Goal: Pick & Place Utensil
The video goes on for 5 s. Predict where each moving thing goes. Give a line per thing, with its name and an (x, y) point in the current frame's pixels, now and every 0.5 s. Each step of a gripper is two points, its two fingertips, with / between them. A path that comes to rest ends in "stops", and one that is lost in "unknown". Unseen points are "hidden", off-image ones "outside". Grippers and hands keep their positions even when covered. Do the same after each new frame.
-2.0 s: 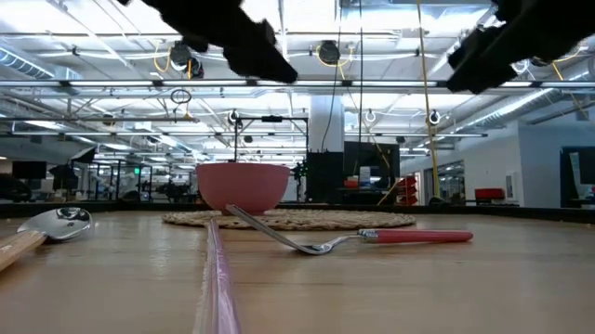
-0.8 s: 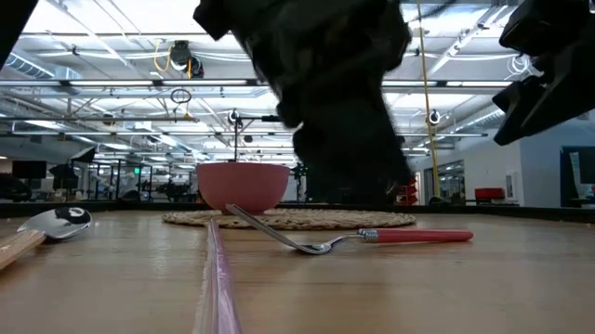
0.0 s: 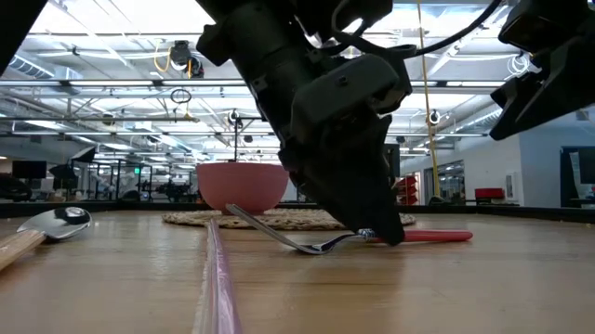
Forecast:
red-handled fork: (351, 236) (351, 231) (343, 229) (338, 225) (351, 197) (350, 115) (326, 57) (302, 42) (267, 74) (267, 115) (267, 129)
robot's left gripper: (364, 249)/(383, 254) (348, 260)/(354, 261) (347, 249)/(351, 250) (351, 240)/(354, 240) (377, 209)/(380, 208) (379, 99)/(383, 97) (346, 51)/(350, 49) (318, 43)/(322, 42) (280, 68)/(284, 66) (274, 104)/(278, 102) (274, 131)/(278, 130)
robot's right gripper: (521, 130)/(500, 140) (520, 127)/(498, 137) (520, 127)/(498, 137) (519, 126)/(498, 136) (519, 126)/(498, 136) (519, 125)/(498, 136) (520, 126)/(498, 136) (521, 155)/(499, 165) (511, 126)/(487, 138) (500, 102)/(476, 115) (500, 101)/(475, 114)

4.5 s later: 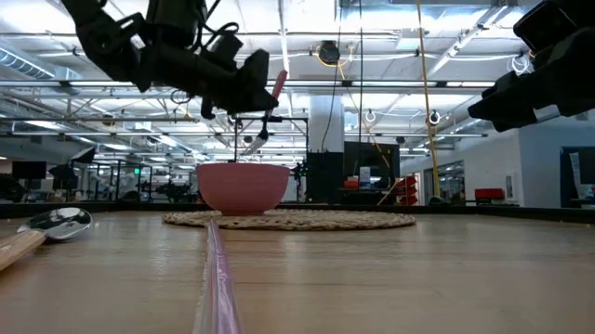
red-handled fork: (267, 115) (267, 129) (267, 142) (266, 154) (265, 162) (263, 170) (262, 168) (263, 168) (263, 170) (256, 171) (254, 169)
robot's left gripper: (274, 104)/(278, 102) (274, 131)/(278, 130) (270, 141)/(274, 140) (268, 145)/(273, 144) (267, 150)/(271, 149) (269, 157)/(272, 156) (271, 161)/(273, 161) (269, 164)/(272, 164) (275, 155)/(277, 154) (272, 168)/(275, 167) (271, 155)/(274, 154)

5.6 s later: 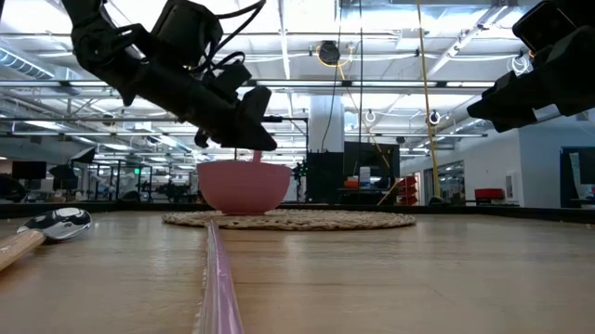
robot's left gripper: (274, 145)/(277, 144) (277, 123)/(280, 122) (261, 96)/(262, 96) (250, 98)/(251, 97) (230, 90)/(229, 88) (194, 81)/(190, 79) (175, 62)/(170, 58) (175, 34)/(167, 30) (158, 72)/(139, 64) (189, 78)/(154, 62) (173, 77)/(134, 59)
robot's right gripper: (500, 100)/(475, 114) (500, 100)/(475, 114) (500, 100)/(475, 114) (499, 100)/(475, 114) (496, 99)/(472, 114) (476, 90)/(456, 104) (471, 89)/(452, 104) (459, 71)/(438, 87) (456, 77)/(435, 92) (446, 86)/(428, 99) (455, 92)/(434, 105)

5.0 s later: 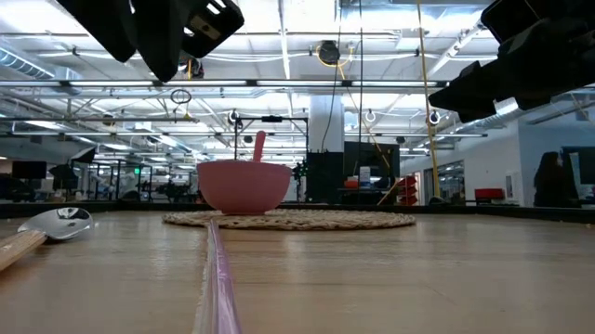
yellow-handled spoon: (30, 240) (30, 240) (30, 240) (32, 242) (36, 243) (39, 245) (63, 241) (88, 238) (104, 236) (132, 216) (151, 207)
wrapped pink straw: (218, 276) (218, 276) (218, 276) (218, 276) (218, 276) (218, 276) (218, 276) (227, 277) (249, 277) (340, 259) (394, 248)
robot's left gripper: (173, 77)/(134, 59) (132, 94)/(72, 75) (84, 184)/(10, 180) (76, 189)/(3, 187) (39, 249)/outside (63, 248)/outside (78, 261)/(32, 269) (127, 257)/(111, 260) (131, 256)/(121, 258) (145, 233)/(137, 235) (148, 203)/(147, 203)
robot's right gripper: (455, 92)/(434, 105) (456, 92)/(434, 105) (457, 95)/(435, 107) (458, 100)/(437, 112) (459, 102)/(437, 113) stops

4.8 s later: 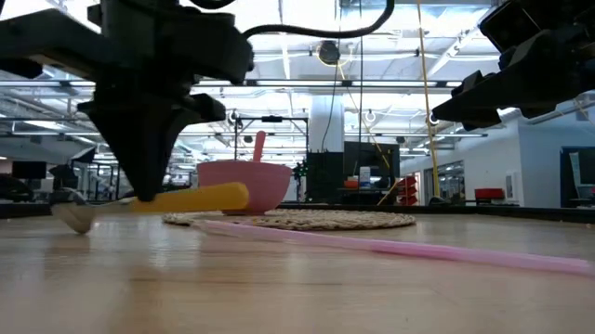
yellow-handled spoon: (149, 204) (150, 214) (135, 231) (139, 230) (135, 232) (138, 232) (138, 230) (124, 230) (112, 231) stops
robot's left gripper: (150, 204)/(149, 204) (155, 216)/(152, 217) (151, 230)/(138, 231) (170, 245)/(138, 253) (152, 264)/(145, 266) (147, 263)/(138, 265) (147, 237)/(139, 239) (150, 225)/(148, 225) (151, 227)/(116, 223) (132, 258)/(82, 257) (99, 281)/(82, 283)

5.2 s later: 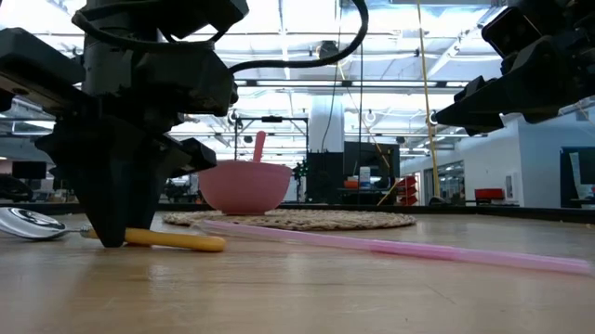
yellow-handled spoon: (108, 233) (128, 228) (179, 221) (174, 224) (171, 226) (177, 212) (191, 177) (215, 150) (252, 135) (262, 92) (271, 101)
wrapped pink straw: (394, 248) (394, 248) (381, 236) stops
robot's left gripper: (101, 284)/(78, 287) (161, 264)/(151, 268) (190, 242)/(178, 250) (177, 255)/(158, 257) (184, 252)/(178, 255) (179, 252)/(172, 254) (208, 182)/(202, 181) (245, 149)/(240, 148) (281, 131)/(279, 130) (288, 82)/(287, 82) (294, 91)/(294, 91)

